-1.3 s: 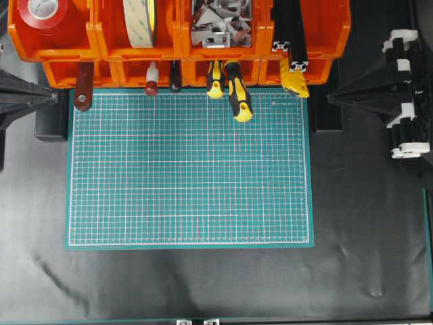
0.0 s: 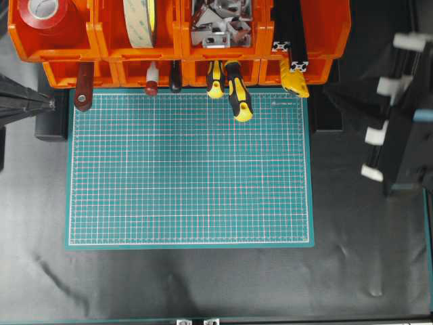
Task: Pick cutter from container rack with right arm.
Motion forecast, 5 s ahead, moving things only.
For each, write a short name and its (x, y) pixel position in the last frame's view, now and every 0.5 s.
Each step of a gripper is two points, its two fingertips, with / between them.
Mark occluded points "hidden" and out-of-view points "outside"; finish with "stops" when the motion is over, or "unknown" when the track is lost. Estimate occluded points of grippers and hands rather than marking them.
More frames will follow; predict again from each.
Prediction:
yellow utility cutter: (289, 66) (289, 66) (289, 66) (288, 67) (286, 69) (285, 74) (289, 91) (289, 132) (245, 196) (197, 203) (178, 168)
robot's left gripper: (42, 90)/(41, 96) (43, 89)/(42, 95) (44, 82)/(43, 87) (45, 86)/(44, 92) (39, 87)/(39, 92) (37, 89)/(36, 95) (33, 89)/(32, 95) (27, 88)/(26, 94) (29, 90)/(28, 96) (29, 90)/(28, 96) (25, 88)/(24, 94)
robot's right gripper: (327, 104)/(329, 95) (315, 127)/(317, 110) (294, 126)/(298, 84) (292, 108)/(299, 67) (287, 106)/(292, 77) (283, 109)/(287, 89) (287, 124)/(293, 103) (305, 173)/(310, 146) (246, 240)/(245, 216) (204, 236)/(198, 219) (189, 195)/(179, 181)

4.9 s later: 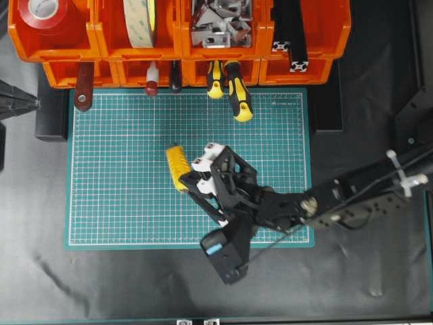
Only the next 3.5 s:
yellow utility cutter: (179, 168) (173, 170) (181, 175) (191, 180) (201, 181) stops
robot's left gripper: (25, 88)/(24, 94) (25, 89)/(24, 95) (23, 88)/(22, 94) (25, 89)/(24, 95) (24, 89)/(23, 95) (25, 91)/(24, 97) (26, 96)/(25, 102) (18, 95)/(17, 100)
robot's right gripper: (191, 198)/(181, 183) (187, 198)/(177, 183) (194, 203)/(184, 186) (204, 214)/(185, 178) (226, 235)/(210, 196) (249, 237)/(241, 190) (296, 214)/(287, 159) (343, 151)/(338, 96)

